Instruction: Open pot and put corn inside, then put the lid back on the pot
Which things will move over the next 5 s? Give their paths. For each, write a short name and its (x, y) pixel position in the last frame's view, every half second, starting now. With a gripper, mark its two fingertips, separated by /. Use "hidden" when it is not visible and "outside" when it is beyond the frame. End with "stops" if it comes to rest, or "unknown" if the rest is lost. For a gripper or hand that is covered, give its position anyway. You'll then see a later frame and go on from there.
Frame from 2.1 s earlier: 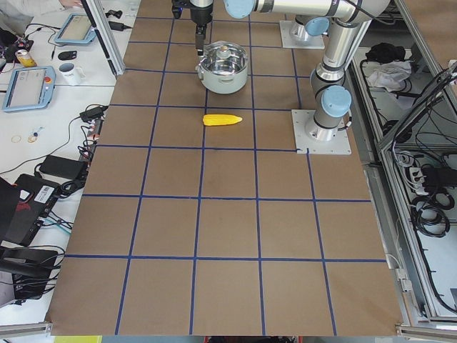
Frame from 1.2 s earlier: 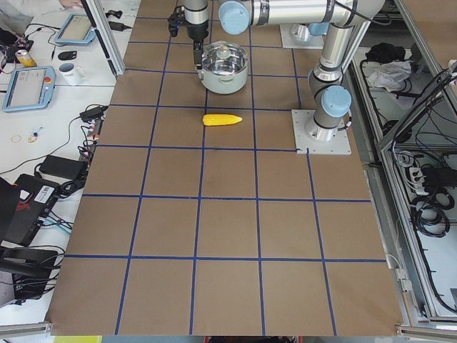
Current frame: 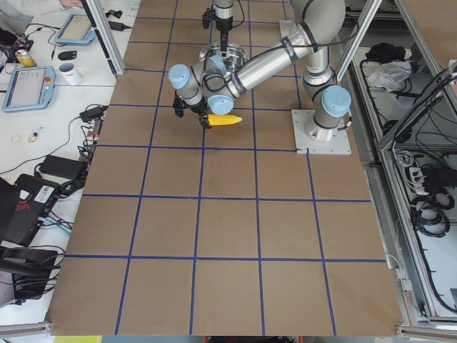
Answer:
yellow corn cob: (221, 120) (221, 120) (221, 120) (221, 118) (221, 116) (220, 114) (220, 105) (222, 83) (224, 61) (224, 50) (223, 56)
glass pot lid: (224, 56) (222, 55) (218, 45) (206, 15) (205, 10) (205, 5) (205, 1) hidden hidden hidden hidden
left gripper: (208, 129)/(207, 120) (210, 130)/(209, 119) (212, 131)/(210, 119) (213, 131)/(210, 119) (212, 126)/(209, 117) (211, 121)/(208, 114) (211, 110)/(209, 104) (212, 87)/(211, 81) (214, 63)/(213, 57) (214, 52)/(214, 46) (212, 57)/(212, 51)
right gripper: (224, 56)/(224, 49) (222, 54)/(222, 48) (218, 43)/(218, 38) (206, 12)/(206, 8) outside outside outside outside outside outside outside

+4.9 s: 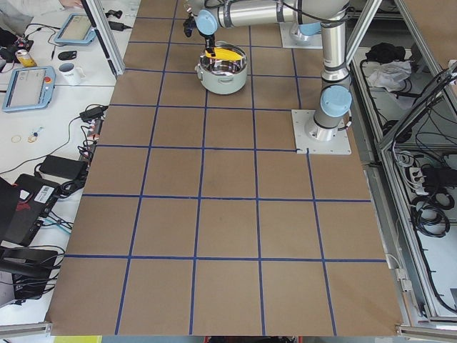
yellow corn cob: (223, 54) (223, 61) (223, 68) stops
glass pot lid: hidden hidden hidden (214, 23) (216, 40) (219, 50) (220, 53) (222, 56) stops
left gripper: (213, 56)/(212, 51) (210, 60)/(209, 53) (207, 63)/(206, 54) (193, 64)/(193, 57) (192, 57)/(193, 51) (195, 54)/(196, 49) (199, 56)/(200, 51) (202, 57)/(203, 52) stops
right gripper: outside outside outside (214, 20)/(214, 16) (216, 37)/(216, 32) (218, 47)/(218, 43) (220, 50)/(220, 46) (221, 54)/(221, 49) (221, 54)/(221, 49) (220, 53)/(220, 47) (217, 51)/(218, 44)

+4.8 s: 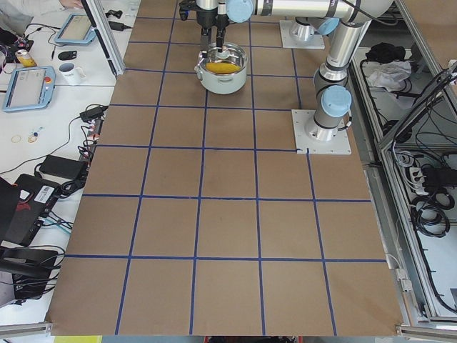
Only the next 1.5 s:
right gripper: (219, 52)/(220, 46) (215, 48)/(215, 42) (210, 45)/(210, 39) (208, 43)/(208, 37)

